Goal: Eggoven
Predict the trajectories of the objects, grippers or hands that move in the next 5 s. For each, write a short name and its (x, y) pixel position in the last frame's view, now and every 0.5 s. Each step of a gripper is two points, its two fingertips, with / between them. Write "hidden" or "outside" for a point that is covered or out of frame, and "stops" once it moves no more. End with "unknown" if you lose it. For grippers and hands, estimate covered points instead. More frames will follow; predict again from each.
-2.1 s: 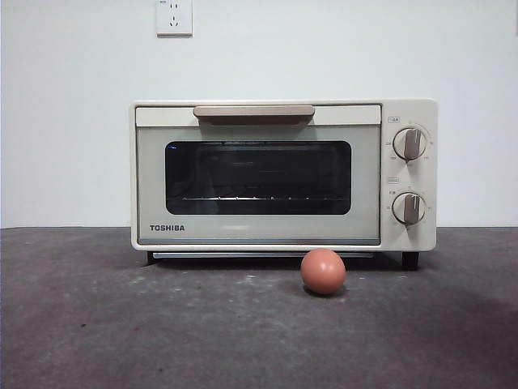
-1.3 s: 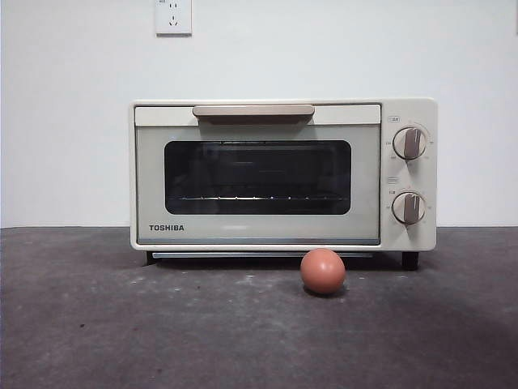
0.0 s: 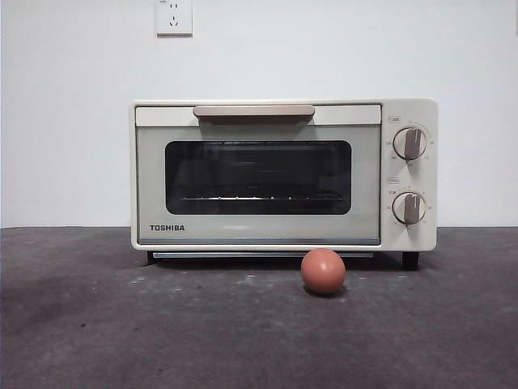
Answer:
brown egg: (323, 271) (323, 271) (323, 271) (323, 271) (323, 271) (323, 271) (325, 272) (357, 154) (409, 11) (419, 0) (419, 0)
left gripper: outside outside outside outside outside outside outside (87, 33)/(92, 28) (199, 47)/(202, 41) (229, 88)/(233, 82) (234, 106)/(238, 101)
right gripper: outside outside (364, 105)/(424, 141) (319, 196)/(380, 217) (300, 256)/(357, 266) (296, 274)/(344, 282) (299, 277)/(344, 280) (328, 156)/(377, 160) (377, 9)/(432, 30) (388, 0)/(444, 6) (388, 0)/(443, 5)

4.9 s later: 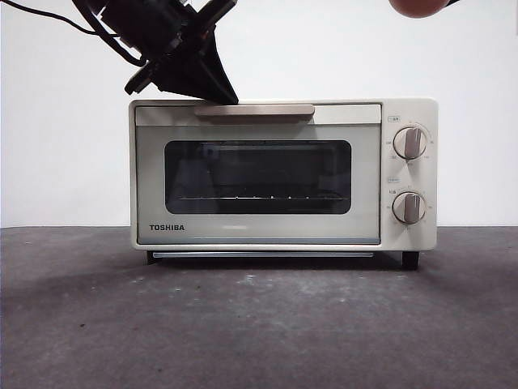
brown egg: (419, 0) (418, 0) (416, 0) (404, 20) (352, 103) (333, 165) (325, 190) (325, 190) (325, 190) (325, 190) (325, 180)
toaster oven door: (258, 174) (258, 174) (257, 181) (254, 222) (253, 263) (253, 263) (253, 263) (253, 263) (253, 263) (253, 263) (256, 225)
left gripper: (233, 105)/(238, 100) (237, 106)/(241, 102) (265, 118)/(270, 112) (261, 121)/(267, 114) (178, 64)/(184, 58) (117, 92)/(124, 85) (94, 102)/(102, 94) (97, 108)/(105, 101) (89, 194)/(95, 188) (103, 277)/(109, 270) (124, 260)/(129, 254)
right gripper: (388, 0)/(444, 6) (387, 0)/(442, 4) (385, 0)/(440, 2) (374, 19)/(428, 24) (327, 99)/(374, 111) (310, 164)/(352, 171) (304, 188)/(345, 195) (306, 155)/(345, 166) (358, 25)/(404, 40) outside outside

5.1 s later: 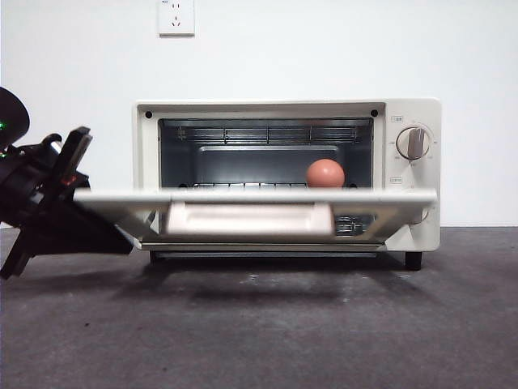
brown egg: (325, 177) (316, 182) stops
toaster oven door: (257, 216) (259, 174) stops
left gripper: (128, 254)/(133, 247) (154, 177)/(156, 172) (141, 128)/(144, 122) (109, 87)/(114, 80) (81, 48)/(87, 41) (80, 49)/(86, 41) (78, 49)/(84, 41) outside outside outside outside
right gripper: outside outside outside outside (379, 32)/(385, 41) (386, 48)/(392, 57) (383, 38)/(389, 46) stops

